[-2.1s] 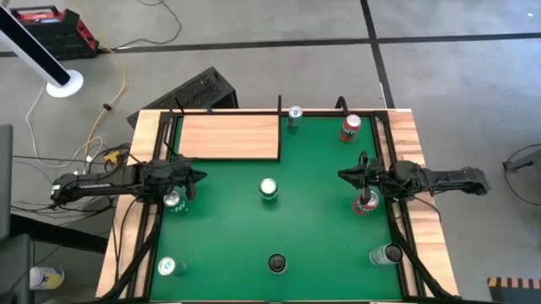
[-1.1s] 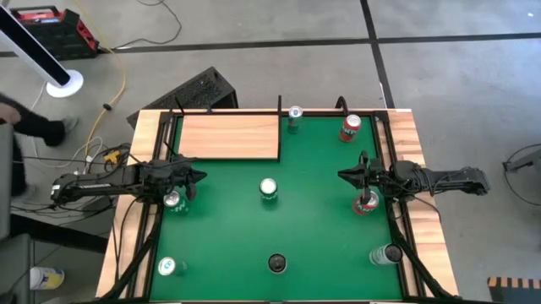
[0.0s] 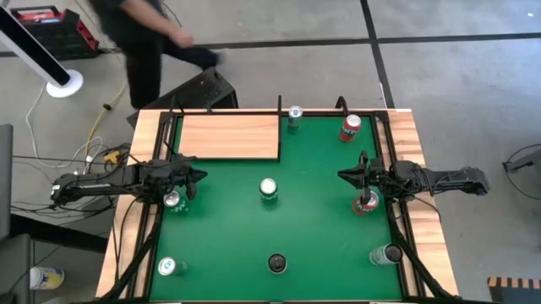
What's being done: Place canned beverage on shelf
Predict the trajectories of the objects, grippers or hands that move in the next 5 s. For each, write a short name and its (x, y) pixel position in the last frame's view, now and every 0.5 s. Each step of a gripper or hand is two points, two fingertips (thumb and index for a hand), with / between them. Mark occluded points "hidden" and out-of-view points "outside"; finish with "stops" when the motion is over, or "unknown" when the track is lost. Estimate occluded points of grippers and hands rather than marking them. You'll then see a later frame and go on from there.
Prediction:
green soda can: (176, 202) (176, 202) (176, 202) (176, 202) (176, 202) (176, 202) (176, 202) (177, 203) (177, 203) (184, 201) (203, 159)
human hand: (191, 37)/(190, 45) (255, 24)/(253, 30) (356, 21)/(353, 27) (429, 11)/(425, 16) (462, 15)/(454, 20) outside outside outside outside outside outside
robot's left gripper: (208, 175)/(208, 175) (211, 166)/(211, 166) (216, 152)/(216, 152) (239, 161)/(239, 161) (201, 176)/(200, 185) (177, 186)/(175, 204) (175, 189)/(175, 207) (178, 191)/(178, 209) (178, 194)/(178, 211) (182, 194)/(182, 209) (207, 150)/(206, 166)
robot's right gripper: (337, 175)/(337, 173) (338, 172)/(338, 170) (341, 156)/(341, 154) (319, 160)/(319, 157) (295, 171)/(296, 168) (275, 168)/(275, 165) stops

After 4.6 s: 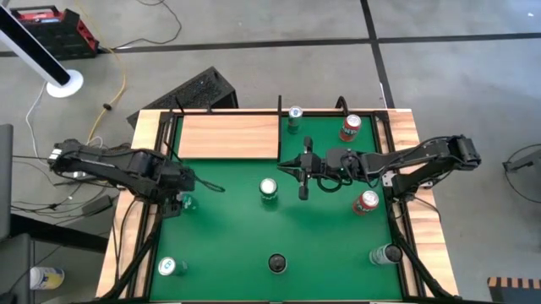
green soda can: (185, 201) (206, 152) (206, 123) (202, 109) (207, 111) (204, 108) (204, 112) (205, 119) (204, 123) stops
robot's left gripper: (185, 191)/(185, 206) (210, 141)/(208, 158) (198, 105)/(197, 120) (195, 105)/(198, 118) (204, 102)/(205, 116) (204, 97)/(204, 111) (207, 104)/(207, 117) (205, 109)/(204, 122) (205, 112)/(205, 126) (204, 115)/(205, 130) (209, 107)/(210, 124)
robot's right gripper: (277, 168)/(277, 165) (277, 170)/(277, 167) (279, 179)/(280, 176) (281, 186)/(281, 183) (284, 189)/(284, 185) (290, 186)/(290, 183) (291, 188)/(291, 185) (292, 188)/(292, 185) (292, 186)/(292, 183) stops

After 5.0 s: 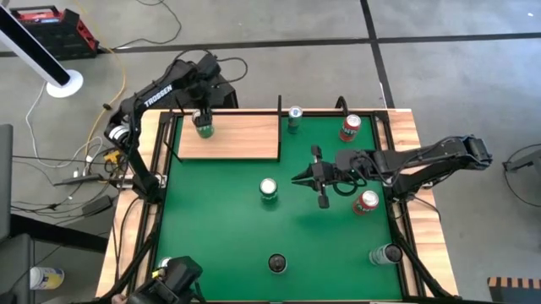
robot's left gripper: (209, 107)/(210, 124) (217, 105)/(219, 121) (188, 142)/(187, 148) (181, 148)/(181, 148) (205, 144)/(205, 144) (234, 135)/(234, 135) (228, 137)/(228, 137) (218, 133)/(218, 133) (210, 128)/(210, 128) (206, 126)/(206, 126) (202, 123)/(202, 123)
robot's right gripper: (292, 183)/(291, 180) (284, 164)/(284, 161) (242, 144)/(242, 141) (220, 134)/(220, 134) (229, 133)/(229, 133) (269, 114)/(269, 114) (288, 100)/(288, 99) (289, 102)/(290, 101) (291, 104)/(291, 104) (293, 105)/(293, 105) (293, 108)/(293, 108)

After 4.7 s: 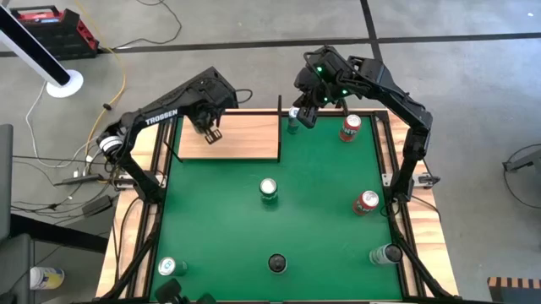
robot's left gripper: (204, 124)/(204, 124) (201, 122)/(201, 122) (203, 124)/(203, 124) (214, 136)/(214, 136) (244, 178)/(244, 178) (263, 180)/(262, 183) (272, 177)/(271, 194) (272, 175)/(271, 195) (272, 178)/(270, 197) (273, 181)/(271, 200) (271, 173)/(270, 189)
robot's right gripper: (293, 107)/(294, 106) (292, 110)/(293, 109) (294, 112)/(295, 111) (303, 129)/(303, 128) (308, 144)/(308, 143) (328, 159)/(328, 157) (319, 176)/(318, 175) (311, 186)/(311, 185) stops

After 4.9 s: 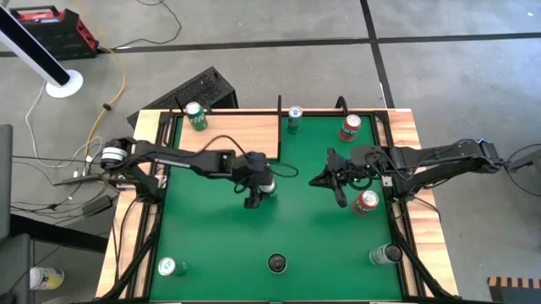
green soda can: (268, 187) (243, 161) (227, 141) (229, 137) (232, 139) (232, 140) (231, 140) (228, 140) (223, 141) (216, 140) (208, 139)
robot's left gripper: (273, 178)/(271, 194) (242, 145)/(242, 161) (228, 125)/(230, 139) (235, 126)/(236, 139) (236, 128)/(237, 141) (235, 129)/(236, 145) (244, 122)/(245, 139) (251, 130)/(253, 137) (242, 138)/(242, 138) (232, 139)/(232, 139) (224, 137)/(224, 137)
robot's right gripper: (309, 185)/(309, 184) (305, 176)/(305, 175) (289, 179)/(288, 178) (286, 181)/(286, 180) (286, 177)/(286, 176) (286, 175)/(286, 175) (286, 177)/(286, 176) (286, 169)/(286, 169) stops

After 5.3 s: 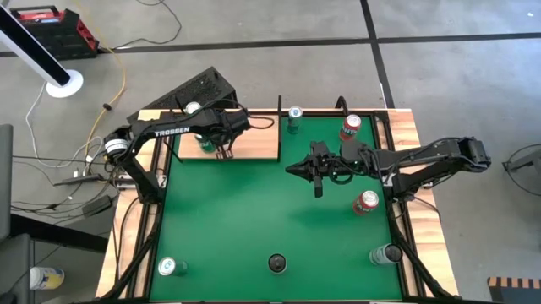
robot's left gripper: (220, 138)/(220, 138) (211, 138)/(211, 138) (209, 138)/(209, 138) (215, 138)/(215, 138) (236, 143)/(236, 143) (237, 156)/(237, 156) (239, 156)/(239, 156) (246, 152)/(246, 152) (247, 160)/(247, 160) stops
robot's right gripper: (285, 170)/(285, 169) (285, 170)/(285, 169) (285, 166)/(285, 166) (285, 167)/(285, 167) (288, 155)/(289, 155) (328, 152)/(328, 152) (362, 197)/(363, 197) (355, 147)/(357, 147) (352, 114)/(362, 112) (344, 123)/(363, 118) (341, 123)/(360, 118)

